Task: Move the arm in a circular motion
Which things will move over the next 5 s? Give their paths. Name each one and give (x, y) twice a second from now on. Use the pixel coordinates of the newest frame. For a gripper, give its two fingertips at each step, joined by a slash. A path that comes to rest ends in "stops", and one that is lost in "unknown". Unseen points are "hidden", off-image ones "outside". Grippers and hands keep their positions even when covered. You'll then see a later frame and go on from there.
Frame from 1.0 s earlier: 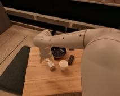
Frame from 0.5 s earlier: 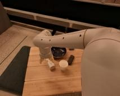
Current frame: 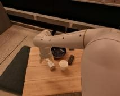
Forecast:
robot's right gripper: (42, 63)/(53, 62) (42, 63)/(53, 62) (42, 63)/(53, 61) (51, 55)/(62, 54) (55, 51)/(66, 51) (66, 49)/(76, 50) (70, 42)/(80, 43) (59, 40)/(69, 40) (46, 46)/(56, 44) (46, 50)/(57, 49) (62, 52)/(72, 53)

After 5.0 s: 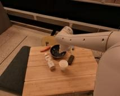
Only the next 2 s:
robot's right gripper: (62, 52)/(72, 53) (67, 44)/(77, 45) (58, 39)/(68, 40) (46, 44)/(56, 44) (43, 51)/(53, 51)

